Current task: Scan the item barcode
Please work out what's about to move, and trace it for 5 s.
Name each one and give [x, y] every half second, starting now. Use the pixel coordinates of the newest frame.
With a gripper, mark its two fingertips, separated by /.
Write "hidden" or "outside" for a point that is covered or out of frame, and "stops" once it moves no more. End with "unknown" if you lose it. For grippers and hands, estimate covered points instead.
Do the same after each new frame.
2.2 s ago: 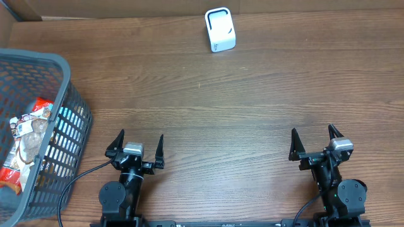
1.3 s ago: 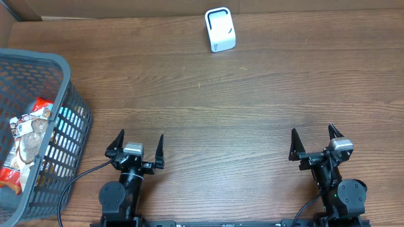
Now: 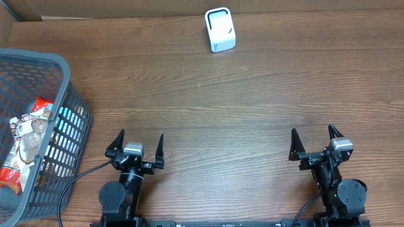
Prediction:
left gripper: [122, 130]/[162, 134] [122, 130]/[162, 134] [122, 130]/[162, 134] [122, 130]/[162, 134] [122, 130]/[162, 134] [123, 130]/[162, 134] [125, 131]/[162, 133] [127, 132]/[162, 132] [132, 131]/[166, 133] [133, 129]/[168, 133] [128, 112]/[166, 117]

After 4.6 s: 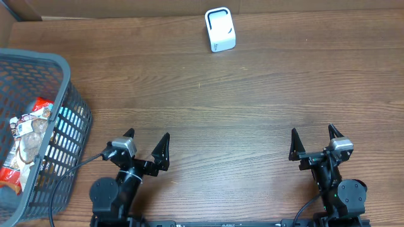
left gripper: [133, 129]/[168, 132] [126, 108]/[165, 113] [129, 104]/[167, 104] [129, 92]/[146, 91] [81, 99]/[97, 102] [32, 106]/[48, 113] [26, 110]/[40, 120] [34, 111]/[49, 121] [34, 112]/[49, 120] [32, 111]/[48, 119] [32, 109]/[48, 117]
right gripper: [294, 129]/[331, 124] [294, 129]/[331, 124] [288, 131]/[324, 124] [290, 129]/[329, 117] [285, 125]/[323, 110] [280, 121]/[318, 104] [277, 120]/[314, 100] [276, 120]/[313, 100] [275, 121]/[312, 100] [275, 121]/[311, 99] [274, 121]/[309, 98]

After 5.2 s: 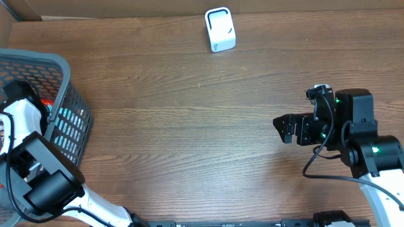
left gripper: [32, 108]/[48, 116] [35, 110]/[48, 116] [39, 111]/[47, 117] [40, 110]/[48, 116] [34, 110]/[42, 117] [20, 107]/[29, 114] [18, 101]/[27, 109] [23, 106]/[35, 115] [25, 117]/[38, 127] [24, 117]/[39, 127] [29, 122]/[45, 129]

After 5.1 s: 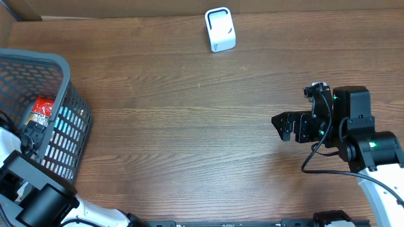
beige food pouch: [30, 143] hidden [18, 140] [15, 102] [88, 62] [193, 87] [231, 124] [241, 134] stops
left gripper: [30, 122]/[46, 130] [22, 128]/[31, 133] [7, 121]/[14, 126] outside [86, 52]/[92, 59] [202, 68]/[207, 80] [243, 68]/[244, 94] [155, 24]/[160, 53] [15, 36]/[41, 61] [17, 80]/[37, 96] [36, 111]/[50, 119]

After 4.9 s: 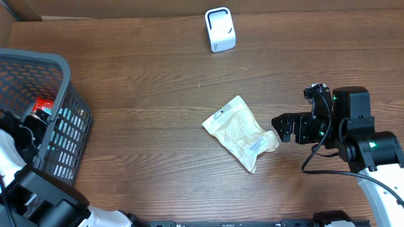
small teal packet: [53, 122] [53, 122] [53, 122] [52, 116] [52, 115] [21, 80] [69, 96] [123, 118] [176, 139] stops
left gripper: [37, 111]/[50, 119] [34, 111]/[50, 121] [34, 116]/[50, 124] [43, 117]/[52, 122] [44, 116]/[52, 121] [20, 86]/[29, 90] [65, 86]/[76, 100] [117, 89]/[129, 114] [168, 92]/[182, 127] [107, 49]/[120, 69] [13, 103]/[32, 112]

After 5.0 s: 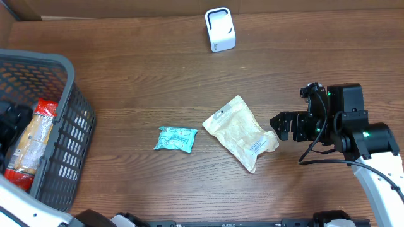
white tube: hidden hidden hidden hidden hidden [58, 149] [29, 108] [76, 57] [170, 100] [207, 122] [206, 129]
left gripper: [13, 103]/[32, 112] [30, 106]/[52, 117] [35, 105]/[54, 115] [40, 105]/[57, 112] [45, 110]/[58, 116] [39, 119]/[48, 124] [13, 92]/[20, 88] [58, 48]/[68, 43] [160, 86]/[172, 83] [202, 103]/[223, 103] [203, 105]/[236, 108]

